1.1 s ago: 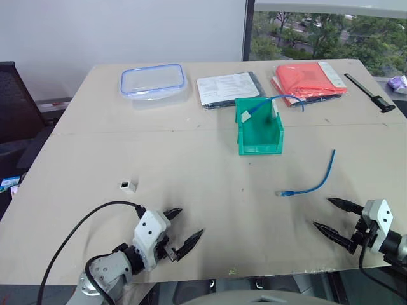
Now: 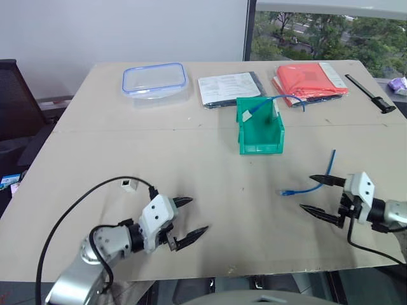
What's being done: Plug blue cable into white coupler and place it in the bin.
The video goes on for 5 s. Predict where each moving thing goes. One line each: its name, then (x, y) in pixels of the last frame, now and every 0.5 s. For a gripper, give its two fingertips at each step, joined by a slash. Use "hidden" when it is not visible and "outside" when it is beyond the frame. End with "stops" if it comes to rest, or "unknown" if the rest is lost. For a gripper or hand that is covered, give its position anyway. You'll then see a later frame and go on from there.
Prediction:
blue network cable: (316, 185) (314, 185) (307, 186) (276, 179) (276, 179) (278, 178) (292, 175) (293, 175) (298, 171) (307, 163) (312, 154)
left gripper: (193, 199)/(209, 226) (214, 183)/(219, 221) (209, 190)/(212, 228) (210, 181)/(213, 214) (234, 172)/(239, 193) (242, 185)/(243, 189) (262, 186)/(262, 189) (267, 187)/(267, 189) (264, 182)/(265, 186) (231, 175)/(242, 186) (132, 193)/(166, 196)
right gripper: (309, 177)/(299, 205) (288, 179)/(286, 203) (272, 187)/(271, 193) (253, 176)/(252, 192) (290, 178)/(279, 205) (298, 186)/(282, 209) (278, 186)/(270, 196) (273, 173)/(269, 177) (274, 169)/(272, 172) (281, 161)/(278, 163) (280, 155)/(277, 158)

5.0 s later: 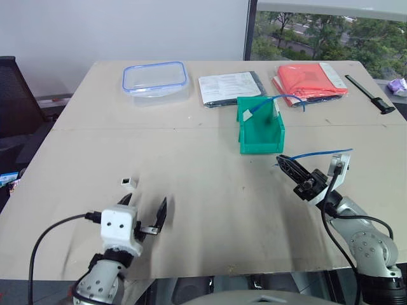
blue network cable: (312, 154) (311, 155) (310, 155) (297, 140) (282, 143) (275, 145) (270, 144) (272, 144) (289, 107) (266, 92) (252, 107)
white coupler: (128, 187) (130, 186) (136, 183) (225, 169) (241, 182) (244, 185) (242, 184) (241, 185) (249, 153) (246, 128) (244, 134)
left gripper: (132, 193)/(166, 196) (118, 194)/(146, 192) (129, 183)/(146, 181) (228, 165)/(231, 174) (244, 177)/(246, 189) (247, 180)/(251, 192) (246, 178)/(250, 193) (245, 173)/(251, 196) (227, 147)/(238, 167) (208, 118)/(229, 128) (202, 133)/(221, 145)
right gripper: (280, 155)/(277, 158) (278, 156)/(274, 158) (277, 155)/(274, 158) (256, 156)/(254, 161) (246, 168)/(245, 174) (242, 175)/(241, 182) (239, 175)/(239, 183) (237, 172)/(237, 180) (251, 135)/(247, 142) (260, 102)/(254, 109) (303, 111)/(283, 125)

